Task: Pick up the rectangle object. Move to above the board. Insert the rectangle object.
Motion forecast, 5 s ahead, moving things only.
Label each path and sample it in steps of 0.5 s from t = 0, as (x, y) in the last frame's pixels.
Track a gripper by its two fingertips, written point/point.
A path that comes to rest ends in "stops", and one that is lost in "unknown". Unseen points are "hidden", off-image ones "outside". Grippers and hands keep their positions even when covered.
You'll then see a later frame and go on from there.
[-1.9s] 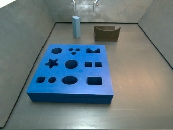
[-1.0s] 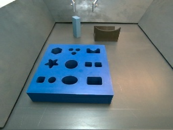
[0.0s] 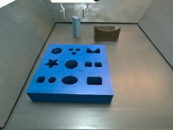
light blue rectangular block: (77, 27) (77, 27) (77, 27) (77, 27) (73, 27) (72, 27) (73, 25) (73, 17) (73, 7) hidden hidden
gripper: (83, 18)/(67, 18) (83, 19)/(67, 21) (84, 26)/(69, 28) (80, 27)/(66, 30) (77, 29)/(71, 30) (76, 29)/(69, 30) (78, 28)/(71, 29) (78, 21)/(71, 22) (77, 11)/(69, 12) outside outside

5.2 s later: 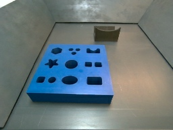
light blue rectangular block: hidden hidden hidden (83, 14) (88, 26) (96, 45) (93, 48) (90, 54) (90, 57) (94, 48) (94, 46)
gripper: outside outside outside (92, 18)/(78, 17) (96, 32)/(81, 32) (105, 50)/(89, 49) (102, 53)/(88, 51) (98, 60)/(86, 55) (95, 66)/(86, 60) (102, 56)/(93, 49) (100, 57)/(94, 49)

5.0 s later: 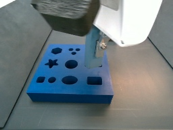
light blue rectangular block: (94, 46) (94, 47) (102, 52) (106, 52) (104, 57) (98, 61) (96, 68) (92, 76) (89, 79) (90, 77) hidden
blue board with shaped holes: (72, 73) (72, 73) (72, 73) (72, 73) (72, 73) (72, 73) (72, 73) (69, 74) stops
gripper: (100, 57)/(94, 49) (98, 58)/(95, 50) (107, 63)/(103, 55) (109, 63)/(107, 54) (108, 70)/(106, 62) (98, 73)/(98, 64) (98, 77)/(98, 68) (95, 83)/(95, 74) (90, 89)/(91, 80) (93, 85)/(93, 76) (93, 88)/(93, 79)

